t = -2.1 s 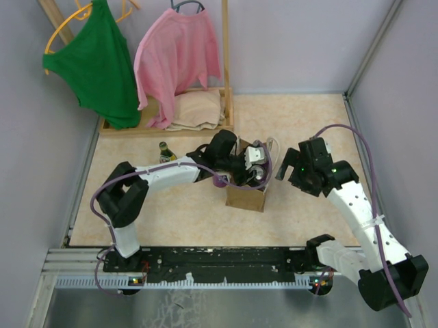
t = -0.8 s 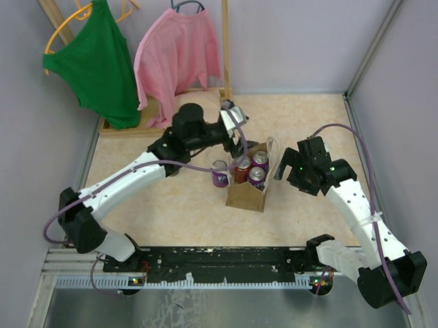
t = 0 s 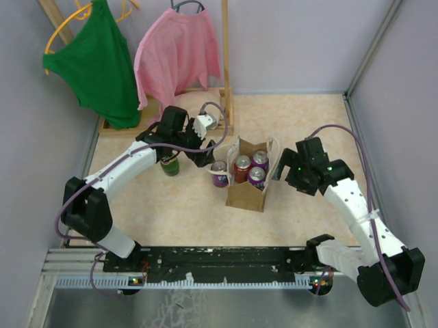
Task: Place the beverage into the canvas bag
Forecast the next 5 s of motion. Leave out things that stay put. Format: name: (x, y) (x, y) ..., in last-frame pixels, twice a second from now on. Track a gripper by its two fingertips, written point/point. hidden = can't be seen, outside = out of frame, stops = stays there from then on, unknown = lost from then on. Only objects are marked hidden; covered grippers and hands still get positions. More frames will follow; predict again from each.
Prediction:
purple soda can: (220, 174) (220, 174) (220, 174) (220, 174) (219, 175) (219, 175) (219, 175) (219, 174) (217, 173) (210, 171) (206, 164)
robot's left gripper: (202, 145)/(214, 161) (206, 130)/(218, 144) (191, 110)/(207, 118) (197, 129)/(212, 136) (206, 155)/(214, 169) (216, 154)/(221, 170) (222, 159)/(226, 177) (221, 160)/(225, 176) (219, 161)/(222, 173) (212, 157)/(217, 169) (205, 147)/(212, 158)

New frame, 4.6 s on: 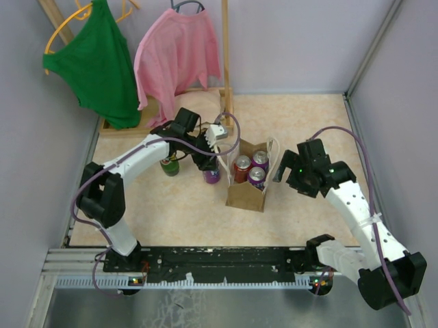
purple soda can: (211, 171) (205, 161) (199, 152) (196, 152) (194, 156) (190, 155) (187, 151) (187, 128) (187, 106) (195, 114) (206, 133)
brown canvas bag: (249, 176) (239, 173) (229, 169) (223, 168) stops
robot's left gripper: (212, 157)/(217, 168) (203, 146)/(211, 156) (195, 133)/(204, 143) (197, 141)/(206, 151) (194, 143)/(202, 152) (188, 144)/(197, 153) (182, 141)/(192, 150) (179, 126)/(190, 134) (180, 97)/(192, 105) (195, 82)/(206, 91) (221, 116)/(229, 127)

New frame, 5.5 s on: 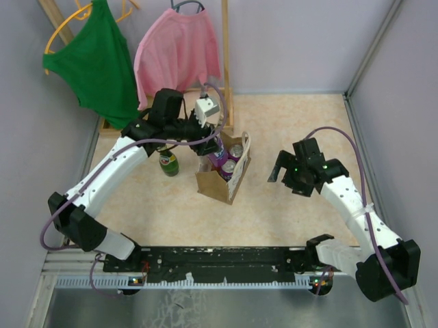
purple soda can: (216, 151) (213, 159) (212, 166) (211, 173) stops
robot's left gripper: (213, 136)/(221, 148) (208, 146)/(215, 159) (209, 152)/(216, 164) (210, 157)/(218, 167) (211, 158)/(219, 168) (210, 158)/(219, 169) (211, 148)/(221, 161) (192, 118)/(204, 128) (187, 128)/(200, 137) (189, 126)/(202, 134) (156, 117)/(173, 125)
robot's right gripper: (270, 180)/(293, 190) (270, 180)/(292, 191) (269, 180)/(292, 190) (270, 180)/(292, 190) (270, 180)/(292, 191) (269, 180)/(292, 190) (269, 180)/(291, 190) (272, 173)/(290, 182) (244, 140)/(266, 147) (231, 125)/(254, 130) (236, 131)/(261, 135)

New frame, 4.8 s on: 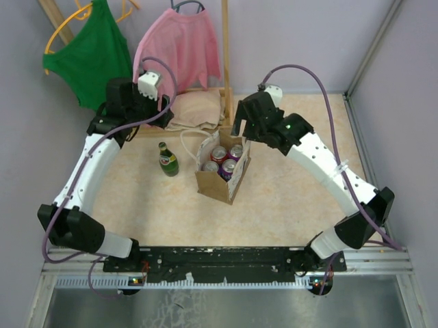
green glass bottle: (168, 161) (168, 161) (168, 161) (168, 160) (169, 156) (168, 140) (174, 125) (185, 120) (192, 113) (201, 125) (210, 137)
robot's left gripper: (157, 108)/(174, 115) (158, 138)/(172, 148) (163, 148)/(167, 152) (163, 148)/(167, 152) (163, 145)/(168, 148) (163, 133)/(167, 136) (162, 104)/(167, 108) (178, 101)/(183, 106) (187, 98)/(192, 103) (187, 87)/(193, 92) (204, 108)/(207, 113)
robot's right gripper: (236, 129)/(260, 134) (236, 135)/(261, 139) (238, 143)/(263, 147) (240, 145)/(265, 150) (239, 146)/(265, 151) (239, 147)/(265, 152) (239, 147)/(265, 152) (240, 151)/(265, 156) stops

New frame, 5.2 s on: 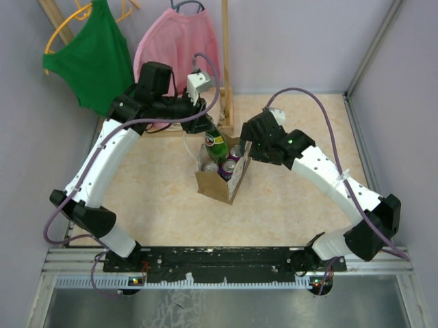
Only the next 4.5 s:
green glass bottle: (215, 143) (219, 152) (219, 157) (218, 159) (217, 164) (216, 169) (217, 172) (218, 175) stops
robot's left gripper: (212, 122)/(215, 127) (218, 133)/(220, 138) (217, 130)/(220, 135) (217, 139)/(220, 144) (210, 147)/(213, 152) (213, 154)/(215, 160) (218, 158)/(220, 164) (219, 165)/(220, 171) (222, 172)/(223, 178) (223, 174)/(225, 180)
robot's right gripper: (240, 151)/(266, 157) (243, 156)/(268, 162) (243, 156)/(268, 162) (244, 157)/(269, 163) (244, 156)/(269, 163) (244, 157)/(269, 164) (246, 159)/(271, 165) (248, 160)/(273, 167) stops

